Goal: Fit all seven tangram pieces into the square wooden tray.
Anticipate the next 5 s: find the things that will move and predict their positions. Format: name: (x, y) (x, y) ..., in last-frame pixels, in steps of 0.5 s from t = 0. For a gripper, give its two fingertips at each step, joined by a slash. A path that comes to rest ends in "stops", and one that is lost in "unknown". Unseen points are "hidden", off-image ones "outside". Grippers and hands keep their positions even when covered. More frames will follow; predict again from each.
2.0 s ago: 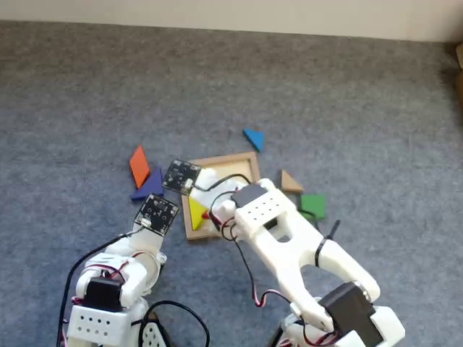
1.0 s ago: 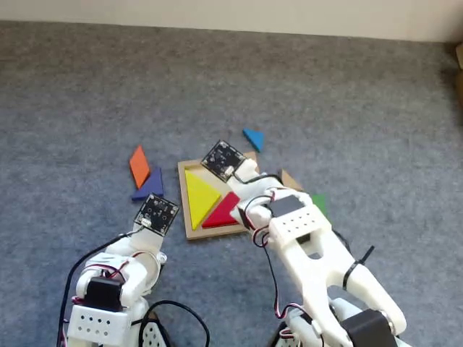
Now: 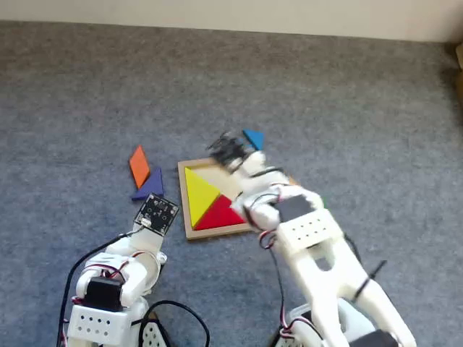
light blue small triangle: (255, 139) (255, 139) hidden hidden hidden hidden hidden hidden (250, 147) (231, 163) (220, 162)
right gripper: (247, 206)/(257, 195) (273, 178)/(287, 172) (259, 156)/(279, 149) (245, 143)/(269, 136) (244, 144)/(269, 137) (243, 145)/(267, 138) (244, 146)/(262, 140) (253, 144)/(268, 139) (248, 153)/(262, 147) (229, 170)/(242, 163) (220, 167)/(233, 167)

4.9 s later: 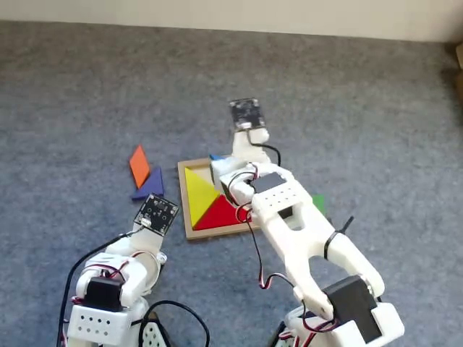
light blue small triangle: (220, 162) hidden hidden hidden hidden hidden hidden hidden (244, 167) stops
right gripper: (218, 168)/(233, 166) (225, 164)/(235, 171) (224, 164)/(234, 174) (220, 167)/(232, 175) (216, 170)/(229, 176) (224, 167)/(238, 173) (233, 163)/(246, 171) (236, 169)/(250, 172) (239, 173)/(253, 173) (239, 174)/(254, 174) (228, 172)/(244, 172)

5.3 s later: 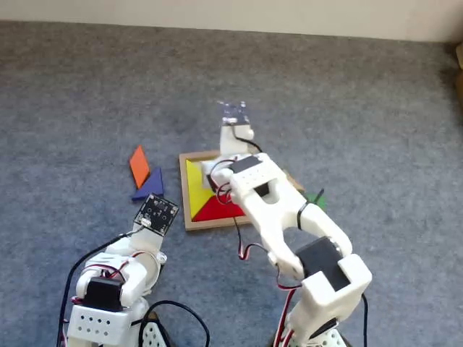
light blue small triangle: hidden (226, 168) (216, 166) (205, 163) (200, 162) stops
green square piece: (313, 207) (313, 207) (313, 207) (313, 207) hidden hidden hidden (311, 207) (306, 202) (291, 180) hidden
right gripper: (211, 170)/(227, 168) (224, 157)/(238, 157) (217, 161)/(231, 160) (210, 165)/(224, 164) (229, 172)/(245, 171) (265, 181)/(285, 181) (292, 191)/(318, 191) (293, 201)/(323, 201) (294, 202)/(321, 202) (279, 180)/(306, 179) (231, 176)/(252, 163)

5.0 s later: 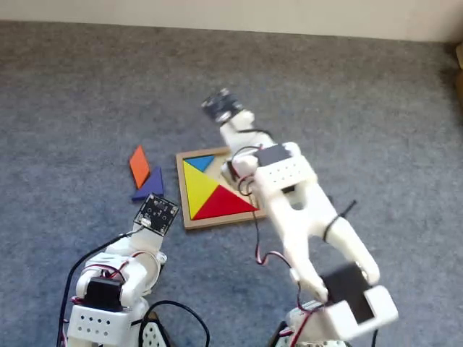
green square piece: hidden hidden (231, 169) (228, 169) hidden (217, 169) stops
right gripper: (231, 176)/(252, 163) (221, 179)/(240, 163) (228, 171)/(245, 157) (233, 171)/(246, 161) (221, 176)/(233, 167) (217, 173)/(228, 164) (245, 174)/(260, 165) (274, 186)/(295, 175) (278, 189)/(299, 179) (279, 188)/(297, 180) (255, 182)/(270, 175)

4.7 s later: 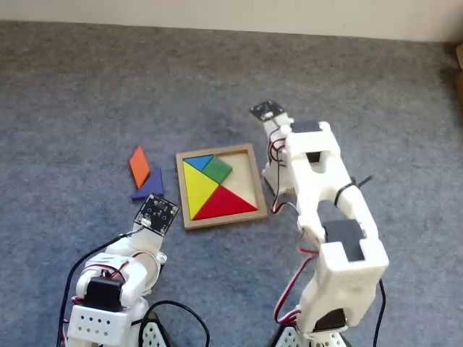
right gripper: (280, 187)/(295, 180) (239, 179)/(254, 172) (229, 183)/(244, 177) (221, 185)/(238, 181) (225, 180)/(241, 175) (229, 183)/(242, 180) (217, 183)/(228, 180) (220, 181)/(232, 177) (258, 205)/(270, 202) (292, 236)/(302, 235) (301, 254)/(311, 254)

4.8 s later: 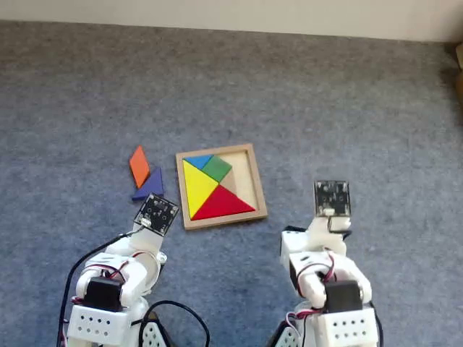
orange parallelogram: (140, 166) (140, 166) (140, 166) (140, 166) (140, 166) (140, 166) (140, 167) (134, 167) (160, 170) (209, 176) (229, 186)
left gripper: (139, 259)/(148, 262) (132, 255)/(141, 258) (124, 245)/(133, 248) (113, 215)/(124, 219) (113, 192)/(129, 194) (120, 175)/(144, 174) (126, 166)/(150, 165) (124, 161)/(146, 162) (151, 161)/(172, 165) (202, 164)/(222, 173) (223, 174)/(241, 182)
right gripper: (302, 252)/(312, 252) (300, 258)/(311, 258) (300, 263)/(310, 263) stops

